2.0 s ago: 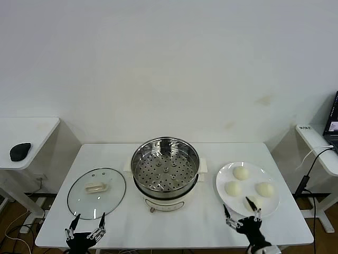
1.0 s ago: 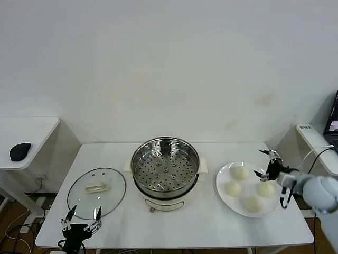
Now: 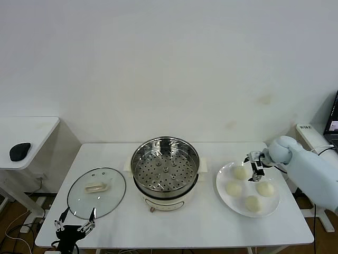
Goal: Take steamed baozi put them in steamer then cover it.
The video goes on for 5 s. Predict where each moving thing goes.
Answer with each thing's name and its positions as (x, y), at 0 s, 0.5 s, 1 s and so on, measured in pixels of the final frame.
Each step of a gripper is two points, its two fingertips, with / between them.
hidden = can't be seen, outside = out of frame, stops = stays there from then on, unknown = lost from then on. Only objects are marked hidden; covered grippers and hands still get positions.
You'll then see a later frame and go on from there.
white baozi: (241, 173) (241, 173) (241, 173) (241, 168) (214, 153) (187, 139) (169, 141) (166, 149) (164, 151) stops
robot's left gripper: (69, 208)/(94, 209) (71, 210)/(95, 210) (70, 210)/(95, 211) (69, 209)/(93, 210) (69, 203)/(93, 204) (66, 198)/(90, 199) (63, 197)/(88, 197) (62, 198)/(87, 197) (60, 198)/(85, 197) stops
robot's right gripper: (242, 164)/(246, 181) (240, 165)/(243, 179) (241, 168)/(243, 178) (241, 158)/(243, 168) (217, 128)/(220, 139) (176, 127)/(181, 138) (161, 146)/(170, 153) (161, 149)/(171, 155) (156, 141)/(172, 152) (186, 128)/(197, 145) (229, 152)/(236, 172)

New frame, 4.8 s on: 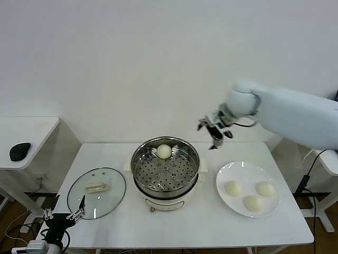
white baozi: (233, 188) (233, 188) (233, 188) (233, 188) (233, 188) (233, 184) (231, 173) (210, 148) (174, 150) (152, 162) (148, 165)
robot's right gripper: (215, 140)/(224, 159) (240, 167)/(246, 186) (240, 178)/(245, 197) (234, 181)/(239, 199) (231, 181)/(235, 197) (233, 183)/(236, 194) (231, 164)/(234, 174) (202, 138)/(204, 149) (165, 149)/(167, 161) (150, 161)/(151, 171) (150, 157)/(150, 173)

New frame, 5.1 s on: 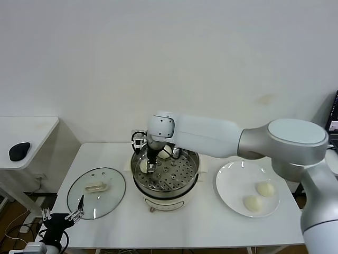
white baozi: (253, 203) (253, 203) (253, 203) (253, 203) (253, 203) (253, 203) (253, 202) (249, 192) (230, 159) (200, 150) (170, 157)
robot's left gripper: (57, 196)/(83, 196) (57, 195)/(82, 195) (60, 199)/(85, 199) (61, 202)/(86, 203) (60, 203)/(85, 204) (60, 204)/(85, 205) (60, 203)/(85, 204) (59, 203)/(84, 203) (58, 200)/(83, 201) (56, 200)/(82, 201) (51, 200)/(78, 200)
robot's right gripper: (152, 154)/(152, 172) (187, 144)/(192, 163) (230, 161)/(238, 180) (250, 180)/(258, 200) (255, 192)/(263, 212) (251, 194)/(258, 213) (252, 197)/(256, 211) (247, 186)/(251, 199) (230, 148)/(234, 161) (187, 138)/(193, 151) (160, 159)/(170, 170)

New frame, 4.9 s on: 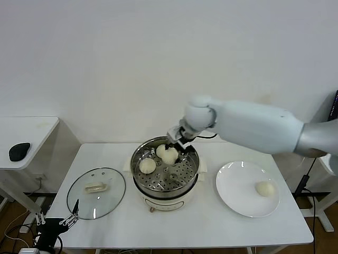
white baozi: (170, 156) (167, 165) (165, 175) (164, 178) stops
white baozi: (265, 189) (265, 189) (265, 189) (265, 189) (265, 189) (265, 189) (265, 189) (265, 189) (265, 189) (262, 185) (248, 167)
robot's right gripper: (163, 155)/(173, 167) (158, 167)/(172, 176) (158, 175)/(173, 183) (159, 161)/(178, 172) (190, 145)/(203, 162) (238, 157)/(246, 176) (258, 171)/(264, 190) (267, 177)/(272, 195) (266, 180)/(270, 198) (265, 184)/(268, 197) (266, 178)/(268, 189)

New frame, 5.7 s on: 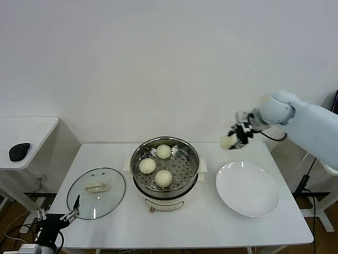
white baozi: (228, 142) (189, 144) (181, 156) (181, 161) stops
robot's left gripper: (53, 195)/(79, 195) (52, 195)/(78, 196) (52, 196)/(78, 197) (52, 197)/(78, 198) (54, 198)/(80, 199) (57, 197)/(82, 198) (60, 196)/(86, 198) (68, 188)/(86, 200) (82, 184)/(90, 197) (86, 176)/(91, 189) (90, 171)/(94, 184)
robot's right gripper: (224, 136)/(226, 148) (190, 141)/(190, 153) (184, 153)/(184, 164) (184, 153)/(184, 168) (181, 140)/(179, 160) (191, 130)/(180, 148) (222, 142)/(204, 152) (273, 177)/(251, 178) (299, 200)/(274, 197) (307, 213)/(281, 208) (307, 219)/(281, 214)

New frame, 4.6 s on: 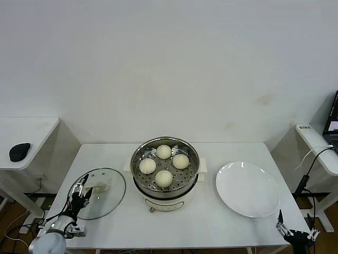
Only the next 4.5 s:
glass lid with cream handle: (97, 194) (95, 194) (93, 194) (89, 192) (76, 180) (81, 163) (115, 157) (144, 156) (160, 159) (165, 163)
robot's left gripper: (87, 175)/(92, 188) (91, 170)/(95, 183) (92, 172)/(94, 179) (88, 174)/(89, 175) (70, 161)/(71, 163) (74, 139)/(74, 141) (109, 133)/(110, 135) (143, 133)/(143, 135) (158, 137)/(158, 139) (164, 141)/(164, 142)
robot's right gripper: (307, 215)/(281, 210) (306, 219)/(280, 215) (301, 220)/(276, 216) (299, 219)/(274, 215) (295, 215)/(269, 213) (284, 213)/(259, 212) (274, 215)/(250, 216) (270, 216)/(247, 218) (268, 218)/(246, 220) (266, 219)/(244, 221)

